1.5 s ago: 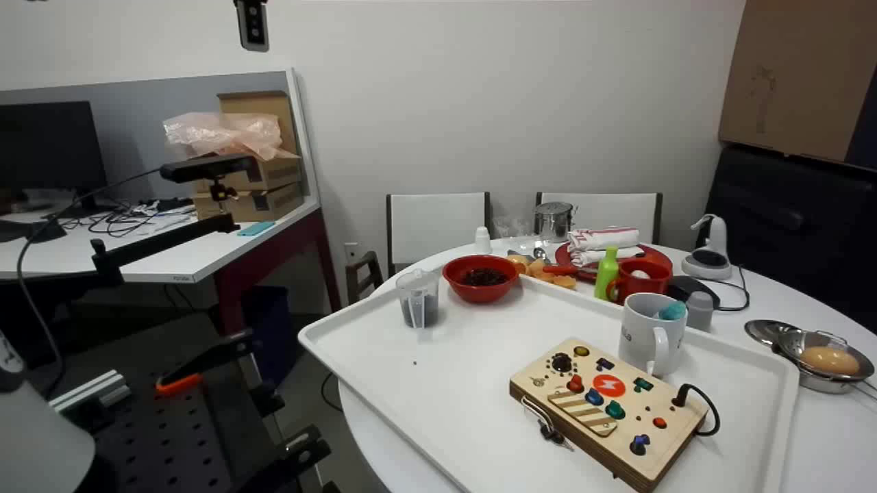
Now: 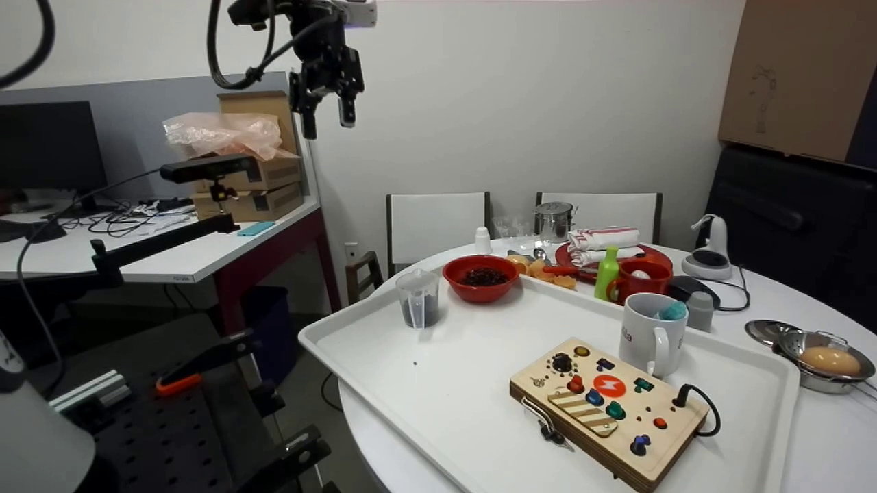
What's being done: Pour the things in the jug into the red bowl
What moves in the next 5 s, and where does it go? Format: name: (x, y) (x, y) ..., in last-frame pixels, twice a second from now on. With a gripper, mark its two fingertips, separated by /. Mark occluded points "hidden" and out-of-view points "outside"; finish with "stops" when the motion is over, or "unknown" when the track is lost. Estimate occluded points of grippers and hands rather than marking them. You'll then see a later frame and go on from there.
gripper: (348, 129)/(313, 139) (361, 139)/(326, 145) (406, 175)/(356, 175) (432, 214)/(376, 211) (427, 220)/(371, 216) (421, 246)/(368, 242) (425, 269)/(373, 268) (433, 273)/(380, 273) (450, 295)/(399, 300) (443, 301)/(394, 302) (435, 295)/(386, 292)

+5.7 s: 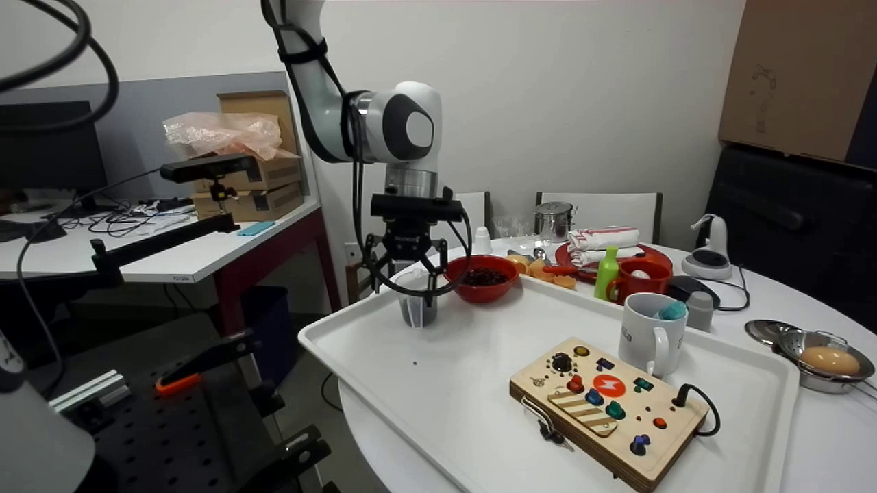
clear plastic measuring jug: (419, 299) (419, 299) (420, 298) (422, 295) (433, 278) (452, 247) (448, 236) (463, 231) (472, 228) (494, 223) (508, 216)
gripper: (427, 296)/(380, 293) (438, 296)/(390, 294) (429, 301)/(405, 301) (424, 302)/(409, 302) (440, 280)/(425, 281) (468, 236)/(453, 240) (455, 230)/(442, 234) (469, 223)/(457, 228) (469, 223)/(457, 227) (504, 212)/(492, 220) (508, 200)/(498, 210)

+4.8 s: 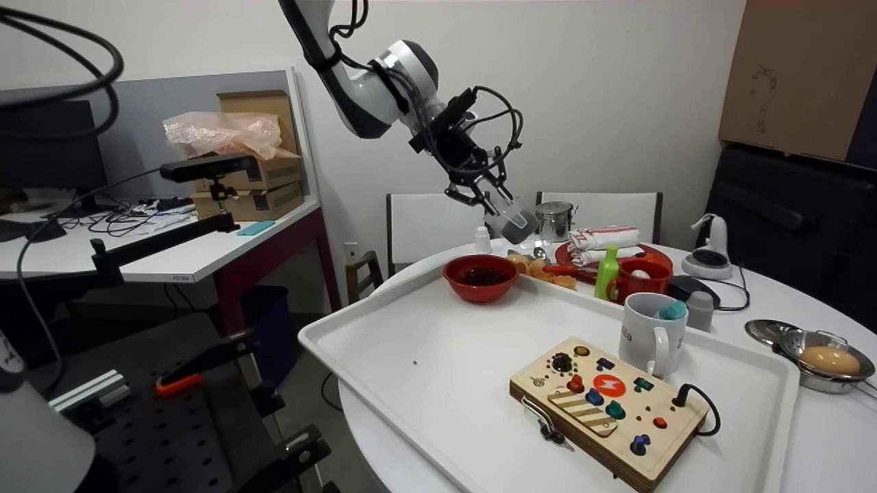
clear plastic measuring jug: (510, 218) (505, 217) (499, 224) (501, 228) (511, 230) (502, 220) (494, 210) (492, 202) (495, 200) (499, 197) (503, 192)
gripper: (510, 205)/(499, 214) (507, 193)/(498, 203) (499, 202)/(490, 211) (501, 203)/(492, 212) (509, 204)/(501, 213) (494, 197)/(487, 206) (486, 183)/(480, 192) (478, 176)/(474, 186) (478, 173)/(474, 184) (481, 172)/(478, 183) (483, 168)/(481, 180)

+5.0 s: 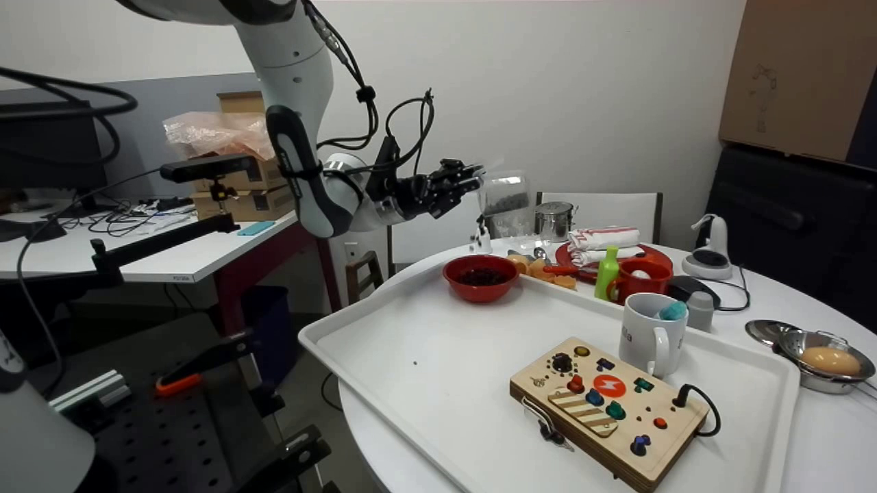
clear plastic measuring jug: (503, 192) (502, 185) (501, 179) (499, 173) (498, 168) (494, 162) (493, 167) (496, 183) (511, 207) (519, 216) (522, 218)
gripper: (483, 168)/(481, 180) (484, 164)/(482, 175) (481, 160)/(480, 171) (475, 154)/(475, 166) (472, 151)/(473, 163) (470, 147)/(472, 159) (470, 153)/(471, 165) (474, 163)/(475, 175) (493, 184)/(492, 195) (514, 193)/(509, 203) (522, 185)/(512, 195)

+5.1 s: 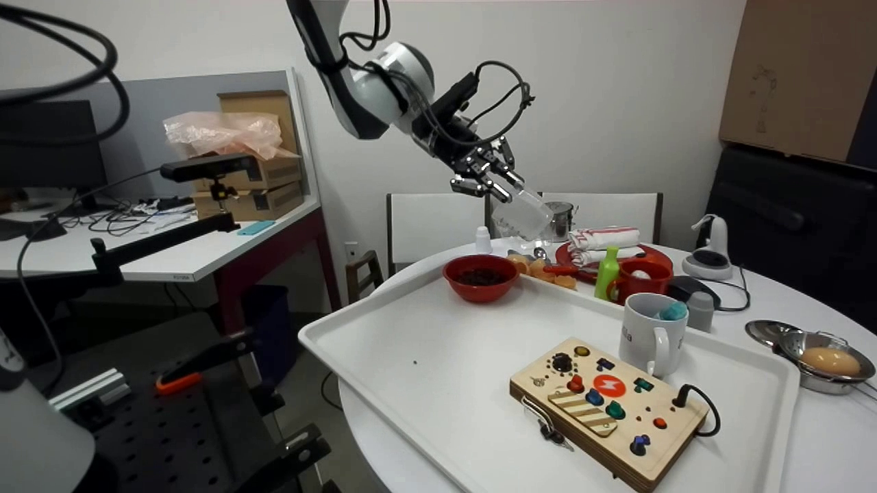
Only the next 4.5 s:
clear plastic measuring jug: (522, 219) (526, 246) (543, 283) (524, 286) (514, 289) (516, 293) (519, 297) stops
gripper: (522, 190)/(511, 200) (526, 232)/(511, 239) (538, 282)/(522, 286) (516, 289)/(501, 289) (506, 286)/(492, 285) (516, 291)/(487, 288) (533, 292)/(486, 286) (537, 287)/(489, 282) (552, 256)/(502, 265) unknown

